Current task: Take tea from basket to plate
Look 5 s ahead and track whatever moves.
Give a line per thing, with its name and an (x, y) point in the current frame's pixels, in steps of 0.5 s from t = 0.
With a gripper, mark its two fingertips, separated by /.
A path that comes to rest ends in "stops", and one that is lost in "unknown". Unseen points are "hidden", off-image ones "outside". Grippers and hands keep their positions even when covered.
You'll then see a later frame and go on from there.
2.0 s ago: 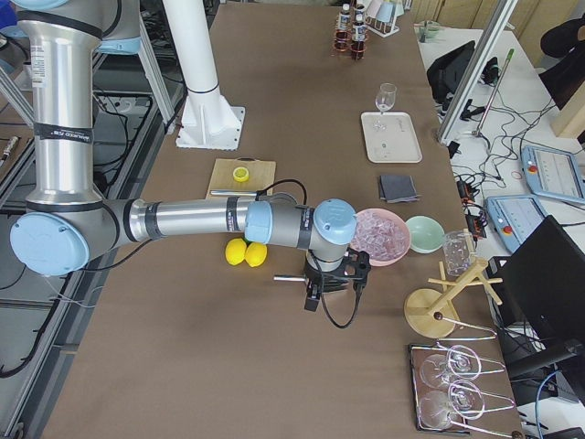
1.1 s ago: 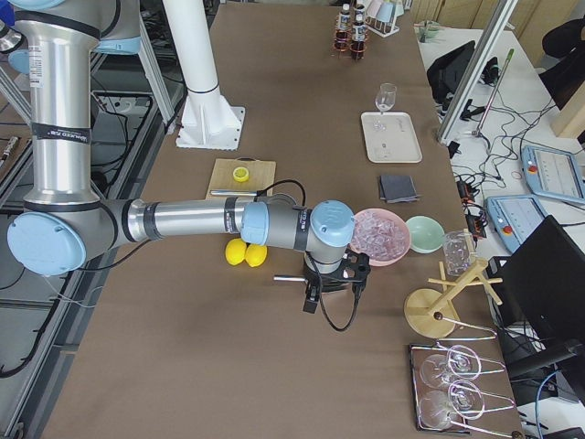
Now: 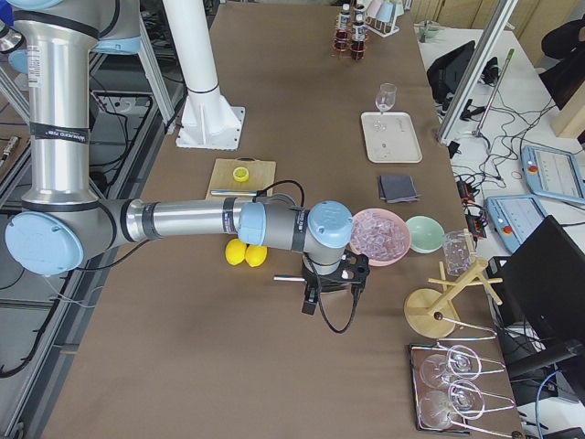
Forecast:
copper wire basket: (349, 38) (349, 38) (349, 38) (349, 38) (349, 37) (349, 37) (352, 47) (354, 57) (351, 69) (337, 82) (322, 96)
tea bottle with white cap: (358, 38) (358, 38) (358, 38) (358, 38) (358, 37) (359, 38) (362, 48) (366, 57) (363, 71) (351, 87) (336, 102)
tea bottle with white cap: (342, 29) (342, 29) (342, 29) (341, 29) (341, 28) (342, 27) (343, 37) (345, 47) (341, 58) (327, 71) (311, 85)
tea bottle with white cap: (358, 25) (358, 25) (358, 24) (358, 24) (358, 23) (358, 23) (360, 31) (361, 40) (358, 50) (348, 63) (334, 77)
robot's left gripper: outside outside outside outside outside outside outside (366, 2)/(361, 3) (358, 19)/(353, 20) (352, 34)/(346, 34) (336, 46)/(330, 47)

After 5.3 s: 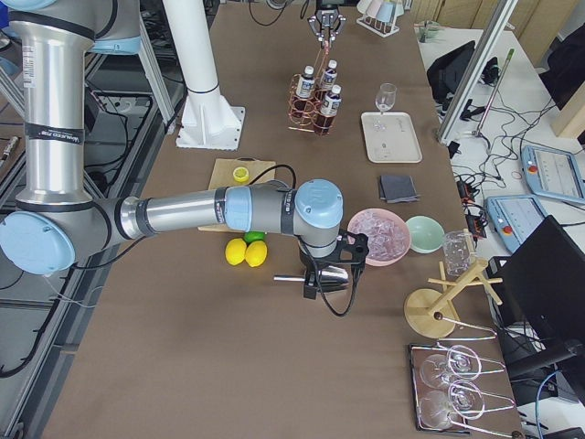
robot's left gripper: (330, 52)/(324, 53) (323, 61)/(318, 61) stops
robot's right gripper: (319, 259)/(313, 292) (336, 225)/(338, 257) (355, 187)/(369, 214) (357, 146)/(377, 165) (346, 121)/(365, 138) (335, 120)/(355, 134) (320, 103)/(342, 111) (316, 92)/(339, 98) (314, 90)/(336, 95) (322, 89)/(343, 94) (324, 90)/(346, 95)

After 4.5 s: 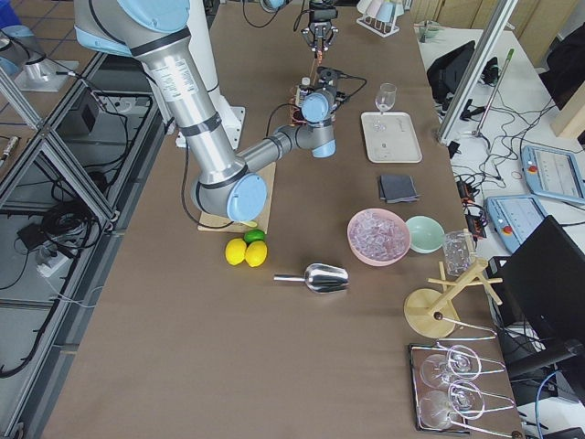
copper wire basket: (311, 112) (311, 112) (311, 112) (311, 112) (311, 112) (312, 112) (314, 112) (315, 111) (315, 109) (330, 92) (345, 73)
tea bottle with white cap: (324, 118) (324, 118) (324, 117) (324, 115) (324, 106) (330, 95) (345, 85) (365, 93) (385, 100) (388, 110) (388, 120)
tea bottle with white cap: (303, 103) (303, 103) (303, 103) (303, 103) (303, 103) (303, 103) (304, 103) (305, 101) (306, 100) (322, 83) (337, 63)
tea bottle with white cap: (322, 92) (322, 92) (322, 92) (322, 92) hidden hidden hidden hidden (325, 91) (340, 74) (355, 55)
robot's left gripper: (322, 62)/(317, 62) (322, 62)/(317, 62) (322, 62)/(317, 62) (322, 62)/(317, 63) (322, 63)/(317, 63) (322, 63)/(317, 63) (322, 63)/(317, 63) (322, 63)/(317, 63) (326, 59)/(321, 59) (340, 43)/(334, 44) (354, 23)/(349, 23)
robot's right gripper: (321, 89)/(343, 94) (324, 90)/(346, 95) (324, 90)/(345, 95) (331, 92)/(339, 94) (331, 84)/(338, 87) (336, 69)/(344, 71) (353, 51)/(361, 54) (375, 52)/(383, 55) (399, 68)/(405, 72) (406, 85)/(412, 90) (400, 96)/(405, 101)

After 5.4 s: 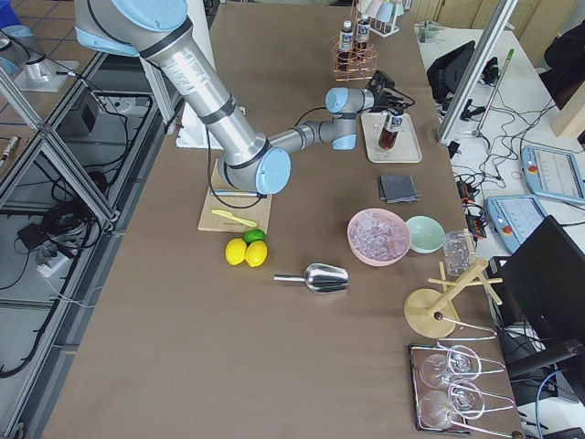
copper wire basket: (354, 57) (351, 43) (349, 30) (352, 31) (354, 31) (351, 34) (349, 37) stops
tea bottle with white cap: (345, 46) (342, 33) (340, 21) (343, 21) (346, 22) (344, 25) (342, 27) stops
tea bottle with white cap: (362, 37) (358, 26) (355, 16) (359, 16) (363, 17) (362, 20) (360, 23) stops
robot's left gripper: (358, 6)/(353, 7) outside outside outside outside outside outside outside outside outside outside
robot's right gripper: (402, 101)/(407, 106) (409, 103)/(414, 108) (410, 105)/(415, 110) (409, 106)/(414, 110) (407, 106)/(412, 111) (406, 107)/(412, 113) (400, 103)/(413, 116) (400, 98)/(414, 111) (399, 92)/(413, 105) (384, 111)/(398, 123) (368, 160)/(381, 175)

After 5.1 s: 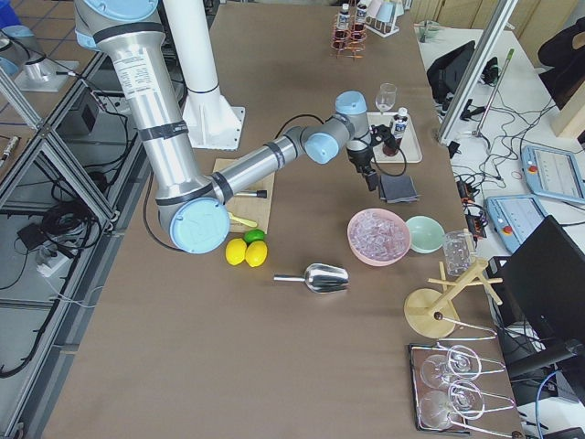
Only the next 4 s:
robot's left gripper: outside outside outside outside outside/(330, 1) stops
robot's right gripper: (361, 173)/(372, 190) (343, 213)/(348, 237) (326, 257)/(329, 287) (314, 269)/(313, 301) (309, 280)/(306, 313) (305, 289)/(300, 323) stops

